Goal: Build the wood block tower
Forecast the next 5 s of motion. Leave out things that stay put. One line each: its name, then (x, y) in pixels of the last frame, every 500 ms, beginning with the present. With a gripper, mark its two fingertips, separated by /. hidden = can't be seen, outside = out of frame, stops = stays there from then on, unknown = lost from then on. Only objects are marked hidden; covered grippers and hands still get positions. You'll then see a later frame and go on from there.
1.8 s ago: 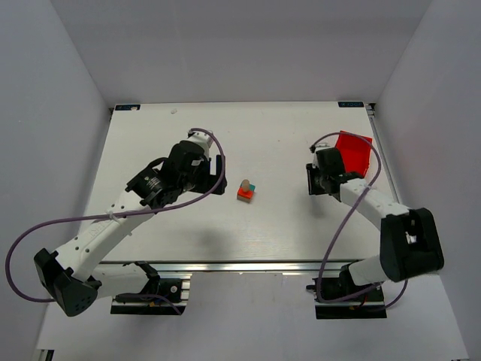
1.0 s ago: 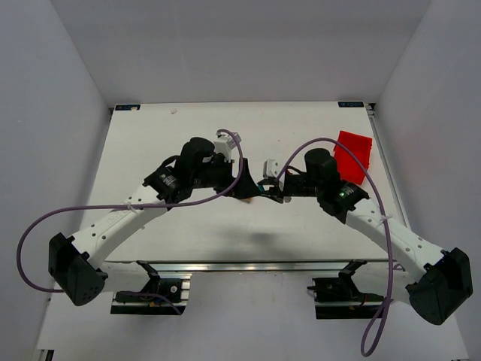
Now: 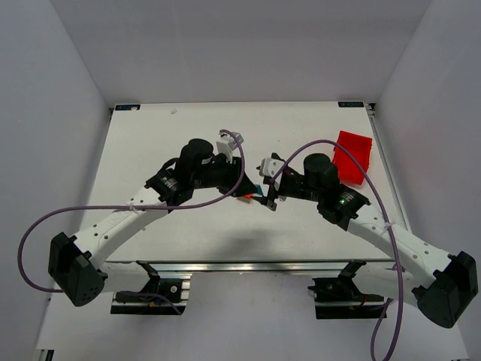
teal triangular block: (256, 190) (247, 189) (243, 195) (242, 195) (242, 193) (242, 190) (245, 175) (245, 169) (246, 177) stops
robot's left gripper: (252, 186)/(257, 189) (244, 186)/(246, 194) (242, 190)/(243, 199) (242, 191)/(242, 199) (240, 189)/(241, 198) (240, 188)/(241, 198) (203, 166)/(225, 179) (187, 181)/(213, 174) (175, 183)/(198, 174) (172, 182)/(196, 174) (170, 181)/(194, 174)
robot's right gripper: (249, 195)/(256, 169) (258, 205)/(265, 178) (249, 207)/(248, 180) (245, 207)/(243, 185) (242, 205)/(240, 187) (241, 198)/(241, 190) (251, 180)/(253, 173) (249, 174)/(252, 168) (252, 179)/(256, 174) (250, 184)/(253, 178) (245, 182)/(248, 177)

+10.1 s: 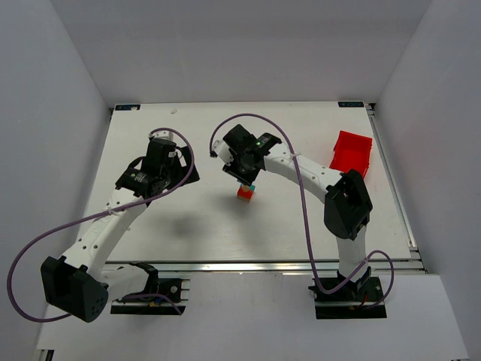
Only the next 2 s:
robot's right gripper: (245, 183)/(248, 177) (245, 184)/(248, 178) (245, 185)/(249, 177) (242, 191)/(251, 171) (258, 178)/(277, 163)

